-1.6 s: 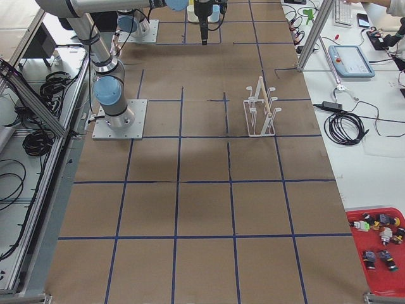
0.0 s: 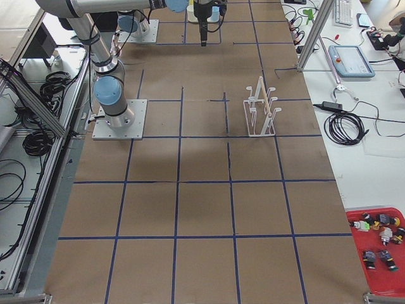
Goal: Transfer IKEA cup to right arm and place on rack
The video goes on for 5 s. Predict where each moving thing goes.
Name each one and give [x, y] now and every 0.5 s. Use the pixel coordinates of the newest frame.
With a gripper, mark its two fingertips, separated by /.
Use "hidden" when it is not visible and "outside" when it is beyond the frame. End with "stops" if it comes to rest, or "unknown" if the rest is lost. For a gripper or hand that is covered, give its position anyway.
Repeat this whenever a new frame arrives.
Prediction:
robot's left gripper: outside outside outside outside/[213, 1] [217, 4]/[217, 11] [215, 11]/[215, 17] [214, 12]/[214, 18] [215, 15]/[215, 16] [214, 8]/[214, 9] outside outside
robot's right gripper: [203, 35]/[204, 46] [203, 35]/[203, 46] [203, 35]/[204, 47] [203, 35]/[204, 47] [203, 35]/[204, 47] [203, 35]/[204, 47] [203, 35]/[204, 47] [203, 35]/[204, 47] [204, 35]/[205, 47] [215, 33]/[216, 46] [225, 20]/[221, 37]

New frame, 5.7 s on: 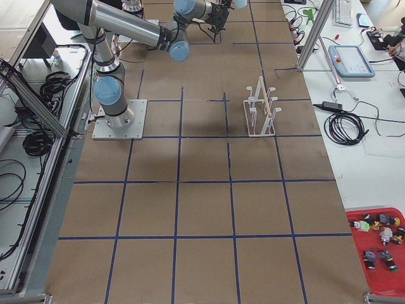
light blue cup: [240, 2] [239, 8] [238, 14] [238, 18] [239, 22] stops
robot's left gripper: outside [239, 8]/[239, 8] [231, 15]/[231, 15] [233, 18]/[232, 18] stops
robot's right gripper: [234, 11]/[225, 29] [237, 13]/[229, 29] [240, 20]/[232, 35] [240, 22]/[231, 37] [242, 22]/[232, 36] [245, 21]/[235, 35] [245, 20]/[236, 34] [245, 20]/[236, 34] [246, 20]/[236, 34] [246, 18]/[236, 32] [246, 20]/[238, 31]

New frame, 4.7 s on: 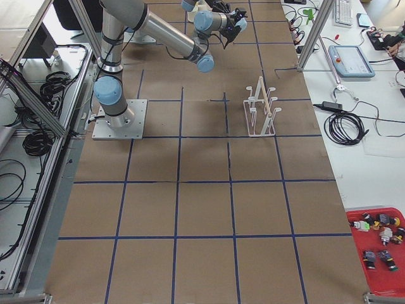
light blue cup: [240, 22] [241, 22] [241, 23] [244, 24] [257, 31] [270, 38] [277, 49] [279, 63] [280, 73] [279, 79] [277, 83]
robot's left gripper: [232, 21]/[232, 21] [232, 21]/[232, 21] [235, 19]/[229, 20] [236, 14]/[226, 15] [237, 4]/[229, 4] outside outside/[234, 1] outside outside outside outside
robot's right gripper: [247, 18]/[237, 32] [246, 20]/[239, 30] [246, 20]/[239, 30] [249, 20]/[241, 31] [261, 24]/[256, 37] [275, 32]/[274, 46] [283, 44]/[285, 57] [285, 58]/[288, 69] [284, 68]/[286, 79] [283, 73]/[285, 84] [282, 78]/[284, 88]

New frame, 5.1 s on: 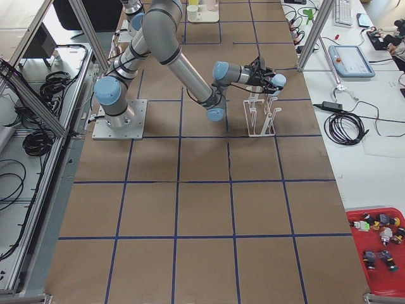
light blue cup: [277, 84] [274, 92] [272, 96] stops
robot's left gripper: outside outside outside outside/[193, 6] [193, 7]/[193, 14] [191, 11]/[191, 18] [191, 12]/[190, 18] [192, 14]/[192, 15] [198, 1]/[198, 1] outside outside
robot's right gripper: [281, 78]/[283, 89] [280, 76]/[282, 91] [282, 70]/[285, 84] [283, 48]/[287, 62] [275, 31]/[281, 48] [269, 20]/[272, 40] [264, 18]/[262, 38] [262, 15]/[256, 34] [258, 13]/[252, 32] [255, 18]/[249, 36] [255, 18]/[249, 36]

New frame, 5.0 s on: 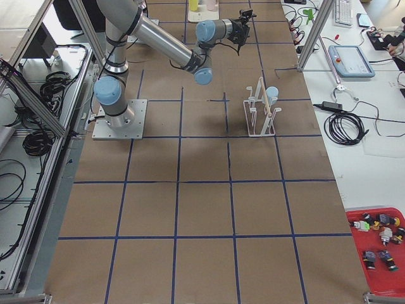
cream white cup: hidden hidden hidden hidden [235, 11] [232, 17] [231, 22] [233, 25] stops
robot's left gripper: outside outside outside [238, 12]/[237, 12] [230, 17]/[230, 17] [228, 24]/[228, 24] [227, 27]/[227, 27] stops
robot's right gripper: [255, 18]/[249, 36] [255, 19]/[249, 37] [256, 20]/[249, 37] [257, 20]/[249, 37] [256, 20]/[248, 37] [250, 20]/[242, 37] [243, 21]/[234, 37] [239, 25]/[230, 39] [239, 30]/[230, 43] [240, 29]/[229, 41] [240, 25]/[229, 37]

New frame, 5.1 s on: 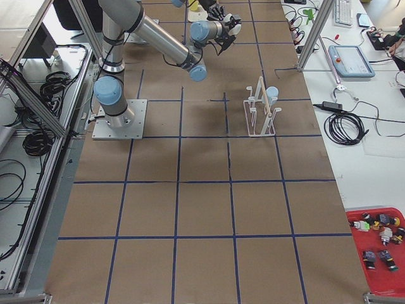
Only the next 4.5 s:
cream white cup: [234, 25] [234, 25] [233, 25] [233, 25] [233, 25] [233, 24] [233, 24] [233, 23] [246, 29] [261, 35]
robot's left gripper: [227, 28]/[226, 28] [227, 28]/[226, 28] [227, 28]/[226, 28] [227, 28]/[226, 28] [227, 28]/[226, 28] [227, 27]/[226, 27] [228, 26]/[225, 28] [230, 17]/[220, 24] [224, 4]/[216, 10] outside
robot's right gripper: [240, 24]/[230, 36] [240, 23]/[229, 35] [238, 23]/[228, 35] [239, 23]/[229, 35] [239, 24]/[229, 35] [238, 24]/[230, 33] [239, 23]/[231, 32] [239, 22]/[231, 32] [250, 22]/[242, 32] [265, 28]/[261, 41]

